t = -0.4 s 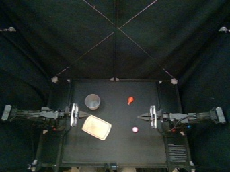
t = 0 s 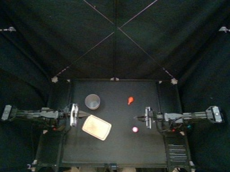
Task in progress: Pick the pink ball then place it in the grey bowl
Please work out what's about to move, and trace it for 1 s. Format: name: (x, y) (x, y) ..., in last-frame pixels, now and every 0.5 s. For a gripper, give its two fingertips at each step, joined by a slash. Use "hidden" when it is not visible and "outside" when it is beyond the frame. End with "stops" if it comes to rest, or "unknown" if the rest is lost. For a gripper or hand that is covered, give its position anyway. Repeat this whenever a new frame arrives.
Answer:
right gripper: (134, 117)/(134, 118) (131, 118)/(132, 126) (134, 124)/(135, 133)

